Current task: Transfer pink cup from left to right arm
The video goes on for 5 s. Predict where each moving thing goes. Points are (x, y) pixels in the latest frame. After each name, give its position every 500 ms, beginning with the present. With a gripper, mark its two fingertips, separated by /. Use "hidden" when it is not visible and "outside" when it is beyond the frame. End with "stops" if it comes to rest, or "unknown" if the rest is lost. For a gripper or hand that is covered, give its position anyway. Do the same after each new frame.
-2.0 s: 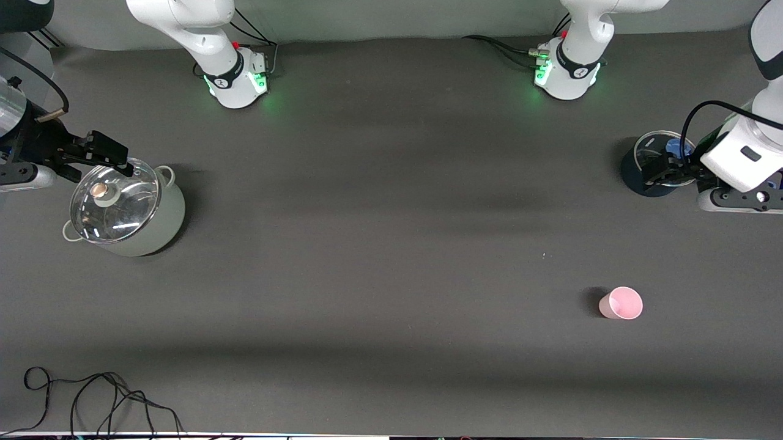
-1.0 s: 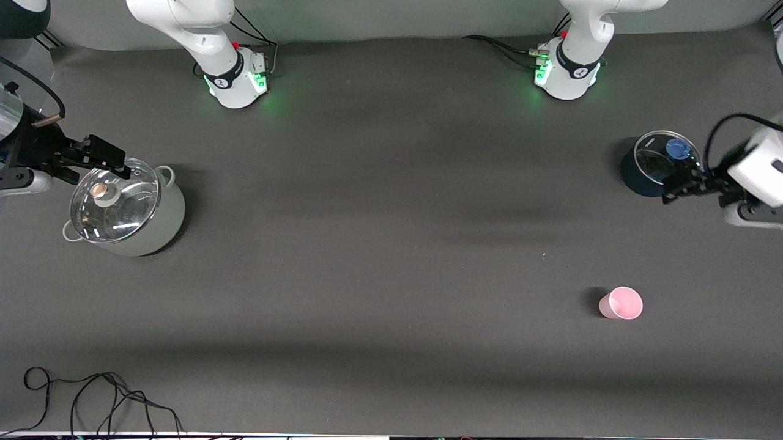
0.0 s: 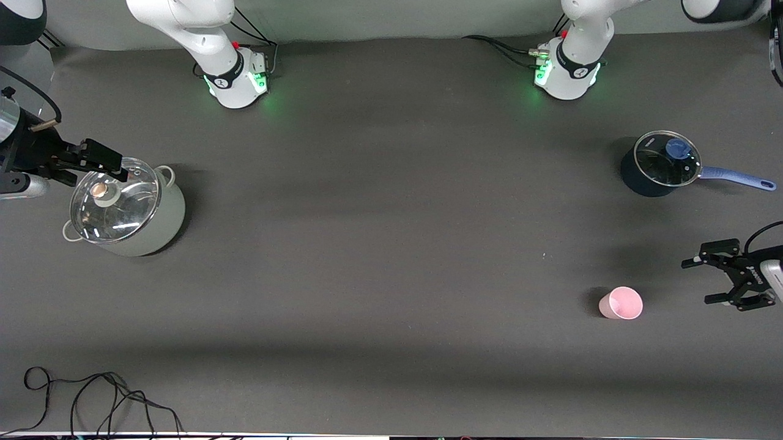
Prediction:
pink cup: (620, 303) (620, 303) (620, 303) (620, 303) (620, 303) (621, 304) (621, 308) (597, 320) (528, 314) (454, 273) (392, 217)
robot's left gripper: (682, 266)/(704, 299) (660, 272)/(676, 305) (638, 279)/(656, 310) (623, 284)/(641, 315) (609, 291)/(627, 323) (602, 295)/(619, 325) (601, 302)/(614, 323) (588, 322)/(604, 345) (506, 320)/(525, 343) (434, 270)/(452, 296) (380, 216)/(394, 242)
robot's right gripper: (78, 182)/(125, 178) (76, 184)/(121, 181) (74, 185)/(119, 182) (80, 186)/(124, 184) (83, 186)/(127, 183) (83, 186)/(127, 183) (83, 186)/(127, 183) (83, 186)/(127, 183) (83, 186)/(126, 184) (115, 177)/(154, 186) (183, 161)/(217, 183)

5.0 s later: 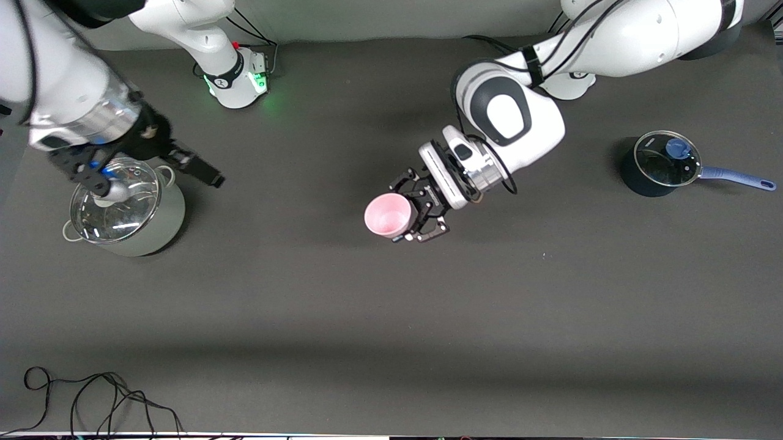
pink cup: (389, 215) (380, 208) (380, 208) (379, 208) (378, 208) (377, 208) (374, 205) (369, 200) (369, 200) (366, 200) (340, 211)
robot's left gripper: (379, 215)/(393, 241) (368, 204)/(382, 231) (366, 204)/(381, 230) (369, 206)/(383, 232) (368, 206)/(383, 232) (367, 205)/(382, 232) (367, 205)/(382, 231) (361, 198)/(375, 225) (362, 198)/(379, 228) (365, 197)/(387, 235) (379, 209)/(402, 244)
robot's right gripper: (186, 161)/(220, 182) (254, 154)/(285, 183) (306, 158)/(337, 187) (322, 154)/(350, 186) (345, 152)/(367, 188) (345, 155)/(366, 191) (348, 164)/(367, 198) (359, 184)/(363, 191) (362, 188)/(363, 189) (362, 188)/(363, 190) (349, 198)/(350, 199)

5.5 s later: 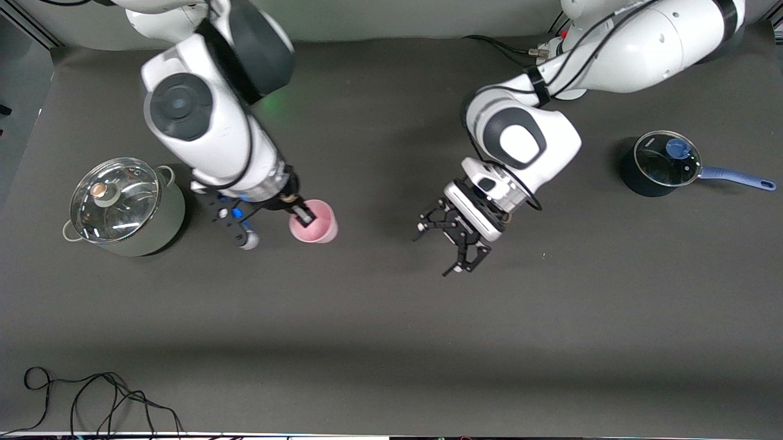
pink cup: (313, 221) (224, 210) (195, 212) (205, 226) (209, 235) (213, 239) stops
robot's left gripper: (416, 243)/(443, 275) (431, 258)/(457, 293) (437, 261)/(461, 297) (428, 258)/(453, 290) (424, 260)/(438, 279) (426, 265)/(434, 274) (429, 269)/(435, 272) (436, 275)/(442, 274) (473, 299)/(482, 300) (516, 298)/(530, 299) (557, 250)/(583, 252)
robot's right gripper: (304, 212)/(305, 213) (211, 205)/(213, 206) (182, 208)/(183, 209) (186, 226)/(187, 226) (202, 237)/(203, 237) (205, 243)/(210, 244) (192, 243)/(219, 248) (166, 231)/(199, 236) (149, 225)/(183, 230) stops

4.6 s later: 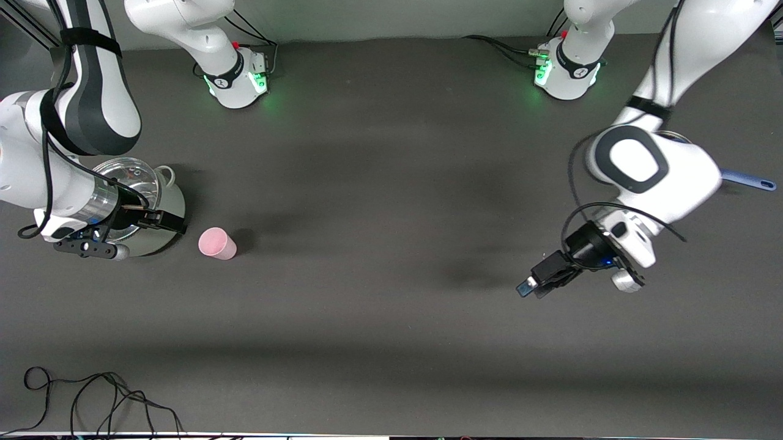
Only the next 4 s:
robot's left gripper: (520, 294)/(535, 295) (572, 238)/(601, 241) (638, 198)/(682, 202) (652, 173)/(701, 177) (651, 161)/(701, 164) (649, 167)/(699, 170) (651, 169)/(703, 172) stops
robot's right gripper: (148, 224)/(183, 230) (143, 222)/(179, 228) (92, 192)/(134, 197) (64, 173)/(108, 178) (66, 174)/(110, 178) (73, 174)/(117, 177) (69, 174)/(114, 176) (77, 174)/(123, 175) (81, 179)/(127, 178)

